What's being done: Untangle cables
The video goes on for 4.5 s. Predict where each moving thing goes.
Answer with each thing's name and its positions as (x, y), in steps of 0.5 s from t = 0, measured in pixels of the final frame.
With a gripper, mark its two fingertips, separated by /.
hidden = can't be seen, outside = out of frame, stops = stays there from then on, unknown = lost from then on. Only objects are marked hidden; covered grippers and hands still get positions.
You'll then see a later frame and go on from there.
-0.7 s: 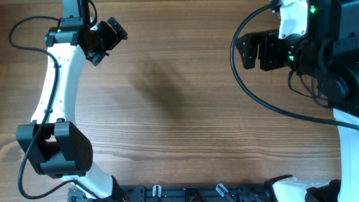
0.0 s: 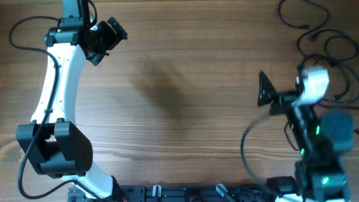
robot's left gripper: (106, 52)/(126, 33) (106, 52)/(126, 33) (106, 52)/(126, 33) (106, 52)/(126, 33) (83, 43)/(112, 24) (87, 73)/(121, 75) (96, 103)/(127, 106) stops
robot's right gripper: (261, 72)/(297, 65) (257, 101)/(289, 96) (253, 105)/(281, 101) stops

